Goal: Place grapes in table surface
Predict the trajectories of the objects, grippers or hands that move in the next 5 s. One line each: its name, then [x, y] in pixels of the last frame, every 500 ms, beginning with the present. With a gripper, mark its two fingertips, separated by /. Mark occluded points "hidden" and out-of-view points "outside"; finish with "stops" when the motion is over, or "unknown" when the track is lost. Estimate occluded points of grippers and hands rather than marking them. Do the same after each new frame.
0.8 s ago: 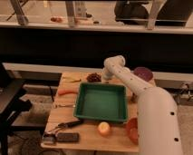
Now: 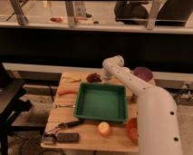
robot's right gripper: [103, 87]/[99, 72] [103, 87]/[99, 73] [102, 87]/[97, 72] [102, 85]/[97, 71] [101, 83]/[96, 68] [101, 82]/[97, 68] [100, 81]/[97, 71] [99, 80]/[98, 74] [99, 77]/[98, 76] [99, 75]/[99, 74] [99, 72]/[99, 71]

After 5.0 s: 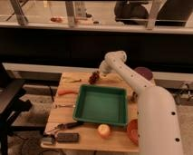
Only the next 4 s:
bunch of dark red grapes: [94, 77] [95, 74] [95, 72] [95, 70] [95, 70] [95, 71] [95, 74] [95, 75] [96, 76]
robot's right gripper: [99, 72]/[99, 71] [99, 69]/[99, 68] [98, 65]/[98, 64] [98, 64]/[98, 63] [97, 63]/[97, 62] [97, 65]/[97, 63] [97, 68]/[97, 67] [98, 73]/[96, 64] [99, 77]/[95, 61]

